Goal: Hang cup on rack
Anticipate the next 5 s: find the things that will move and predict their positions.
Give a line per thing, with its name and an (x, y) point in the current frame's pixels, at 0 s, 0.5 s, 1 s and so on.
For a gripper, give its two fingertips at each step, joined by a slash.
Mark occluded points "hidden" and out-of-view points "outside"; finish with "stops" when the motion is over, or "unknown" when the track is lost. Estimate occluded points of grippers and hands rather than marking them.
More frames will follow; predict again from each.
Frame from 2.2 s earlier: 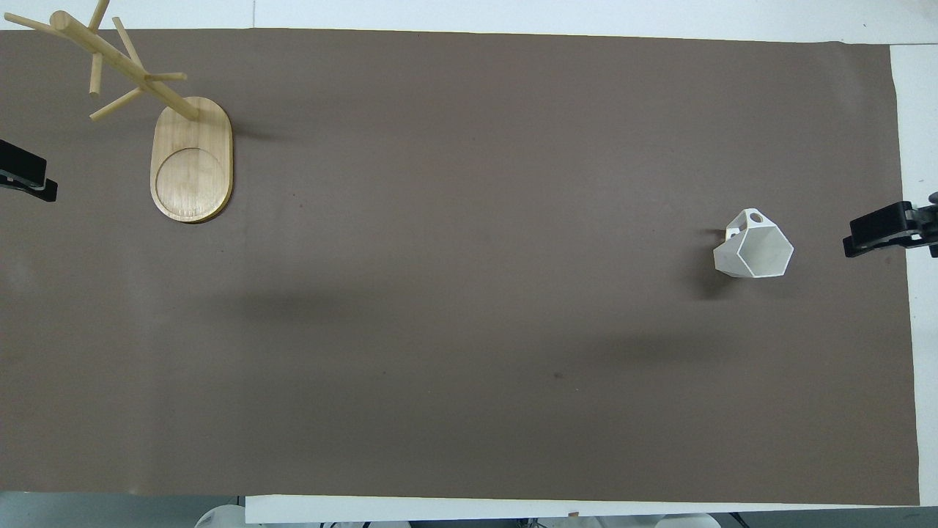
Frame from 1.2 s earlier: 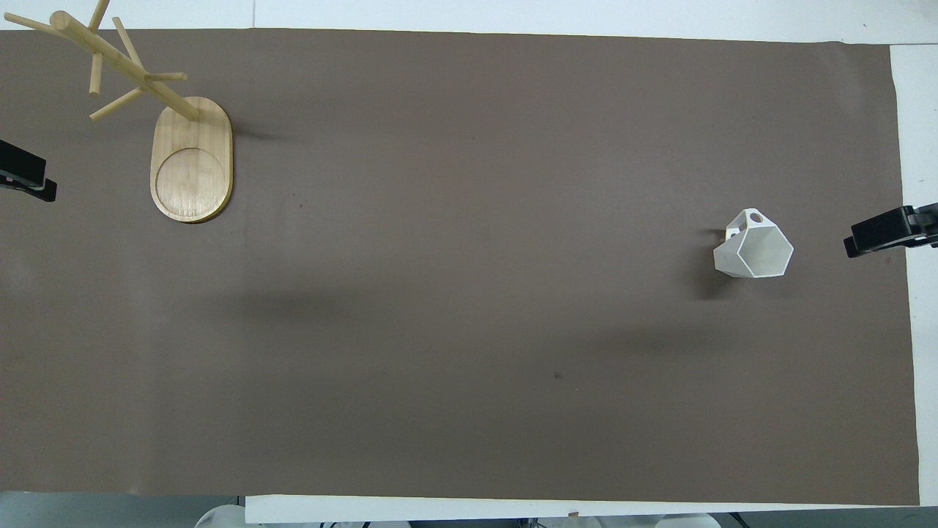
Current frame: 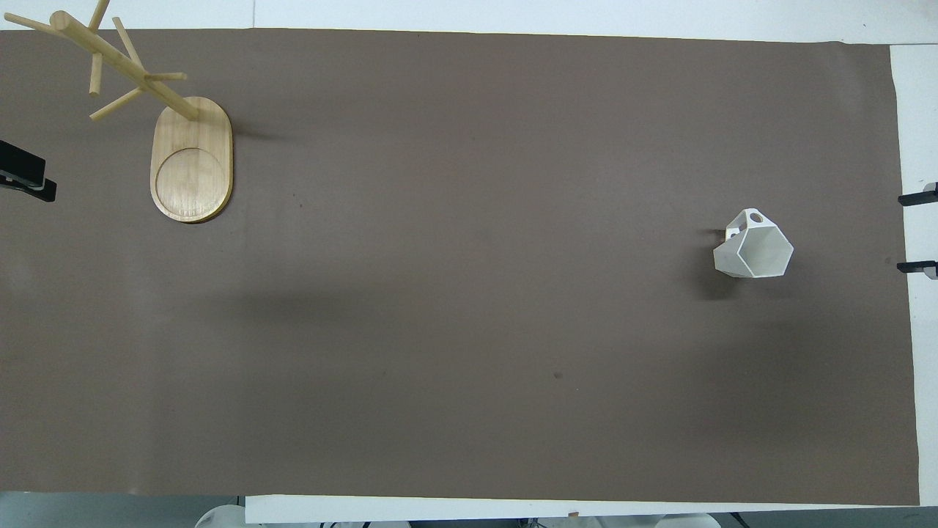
white faceted cup: (753, 245) (753, 245) (753, 245) (753, 245) (753, 245) (753, 245) (739, 236) (650, 189) (515, 149) (413, 158) (369, 169)
robot's left gripper: (45, 192)/outside (45, 192)/outside (45, 192)/outside (45, 192)/outside (44, 192)/outside (44, 192)/outside (44, 192)/outside (44, 192)/outside (78, 189)/outside (261, 177)/(186, 185) (327, 179)/(257, 187)
robot's right gripper: (900, 206)/(899, 268) (819, 232)/(825, 285) (811, 232)/(817, 285) (790, 226)/(798, 279) (751, 230)/(756, 280) (737, 231)/(741, 282) (722, 231)/(726, 273) (636, 178)/(640, 224) (480, 138)/(472, 183) (399, 146)/(384, 191) (366, 165)/(349, 211)

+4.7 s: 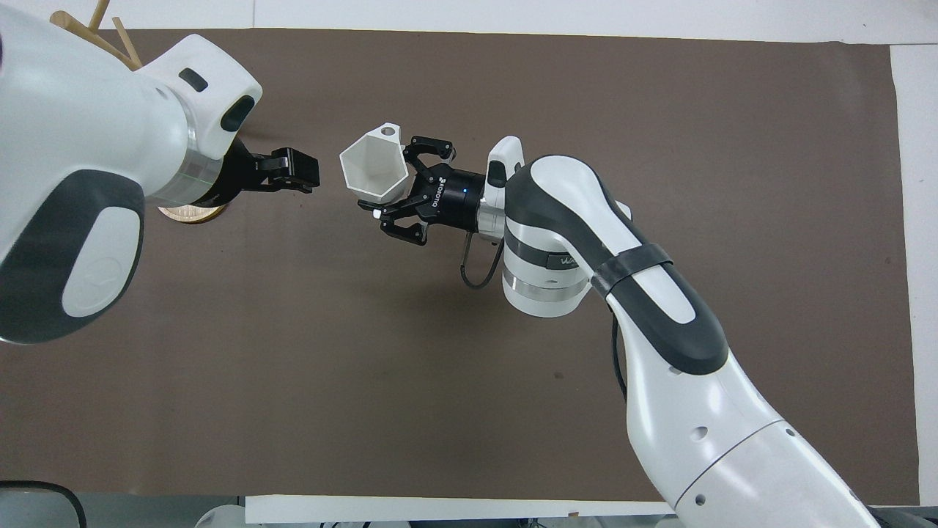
white faceted cup: (377, 166) (362, 173) (356, 176) (355, 176) (350, 163) (299, 138) (254, 117) (242, 103) (229, 93) (222, 95) (205, 95)
robot's left gripper: (304, 182)/(231, 190) (342, 175)/(275, 184) (338, 185)/(314, 188) (329, 185)/(325, 185) (324, 177)/(320, 179) (273, 150)/(270, 152) (224, 132)/(222, 134) (229, 126)/(228, 128) (208, 112)/(207, 115) (209, 118)/(208, 121) (194, 118)/(194, 121)
robot's right gripper: (376, 157)/(360, 202) (359, 166)/(341, 213) (360, 165)/(342, 212) (360, 165)/(341, 211) (384, 151)/(358, 206) (521, 126)/(506, 185) (670, 134)/(666, 193) (806, 173)/(777, 224) outside/(880, 243) outside/(895, 248) outside/(893, 265)

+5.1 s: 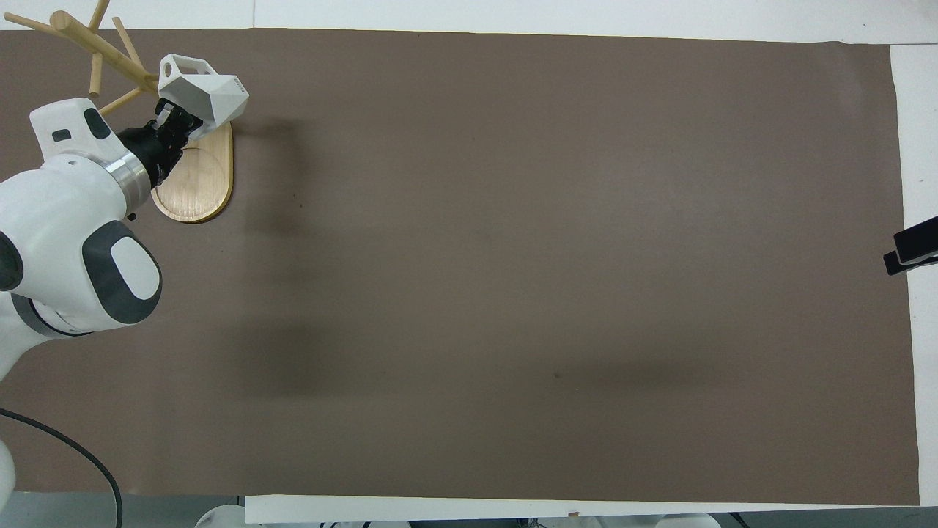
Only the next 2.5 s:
white faceted cup: (202, 95) (193, 100) (188, 103) stops
robot's left gripper: (191, 119)/(191, 121) (182, 124)/(182, 126) (182, 118)/(178, 135) (184, 125)/(169, 176) (128, 157)/(83, 207) (106, 179)/(31, 191)

